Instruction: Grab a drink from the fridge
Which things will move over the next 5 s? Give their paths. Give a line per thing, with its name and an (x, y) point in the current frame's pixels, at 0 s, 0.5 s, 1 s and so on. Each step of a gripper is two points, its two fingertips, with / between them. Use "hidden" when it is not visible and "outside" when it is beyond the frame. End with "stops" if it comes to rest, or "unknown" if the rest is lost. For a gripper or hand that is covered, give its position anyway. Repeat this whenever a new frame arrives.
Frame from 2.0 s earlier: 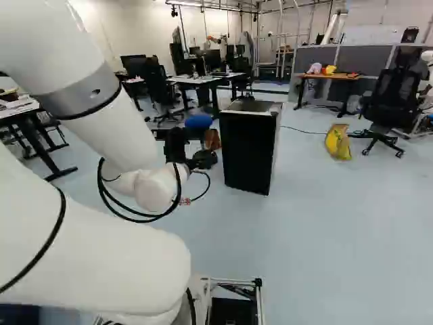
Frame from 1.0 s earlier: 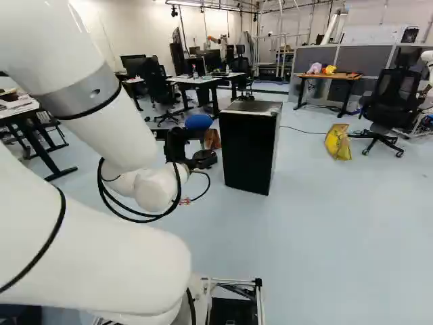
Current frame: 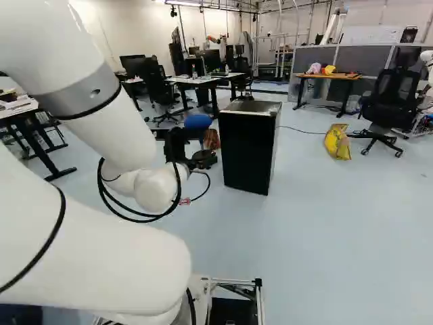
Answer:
black mini fridge door: (246, 154) (246, 155) (246, 157) (245, 160) (245, 163) (247, 167) (250, 171) (251, 174) (243, 175) (235, 177) (230, 180)

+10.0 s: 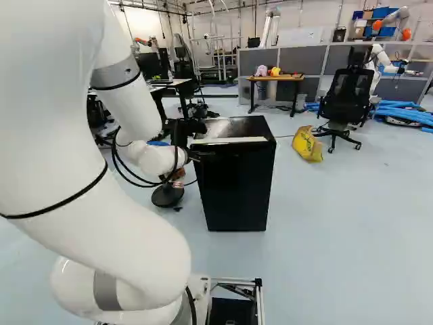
black gripper with orange fingertips: (189, 143)/(214, 153) (185, 145)/(210, 156) (181, 148)/(205, 159) (177, 150)/(201, 162) (173, 153)/(197, 164) (173, 155)/(196, 163) (176, 154)/(197, 161) (178, 152)/(198, 160) (181, 149)/(200, 158) (183, 148)/(202, 156) (186, 146)/(205, 155)

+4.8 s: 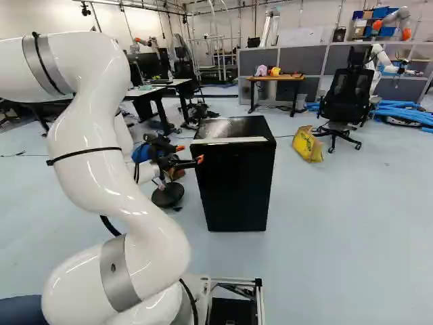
black mini fridge door: (235, 185) (235, 185) (235, 185) (235, 185) (236, 187) (236, 190) (236, 193) (237, 197) (240, 201) (244, 204) (247, 207)
black gripper with orange fingertips: (185, 147)/(204, 156) (189, 146)/(206, 155) (191, 144)/(209, 155) (193, 144)/(210, 156) (193, 148)/(211, 159) (193, 154)/(212, 166) (193, 161)/(213, 172) (196, 169)/(216, 180) (202, 179)/(222, 191) (210, 183)/(228, 199) (219, 185)/(233, 205)

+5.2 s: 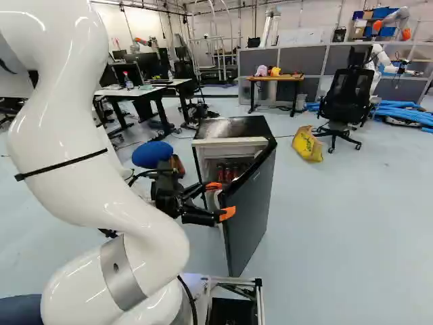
black mini fridge door: (248, 208) (253, 210) (258, 212) (262, 214) (270, 217) (281, 218) (292, 218) (298, 217) (303, 216) stops
black gripper with orange fingertips: (222, 186)/(235, 208) (233, 189)/(240, 219) (245, 192)/(245, 228) (259, 196)/(249, 233) (275, 197)/(258, 232) (293, 194)/(270, 227) (310, 191)/(283, 221) (316, 187)/(292, 218) (320, 183)/(300, 215) (316, 175)/(307, 209) (303, 166)/(306, 198)

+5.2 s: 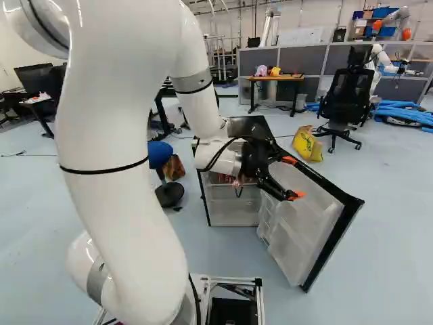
black gripper with orange fingertips: (297, 162)/(305, 194) (282, 155)/(299, 183) (269, 149)/(292, 170) (256, 146)/(280, 160) (241, 148)/(267, 158) (230, 152)/(257, 160) (225, 156)/(253, 162) (222, 160)/(250, 165) (219, 163)/(246, 167) (218, 165)/(244, 169) (217, 167)/(243, 169)

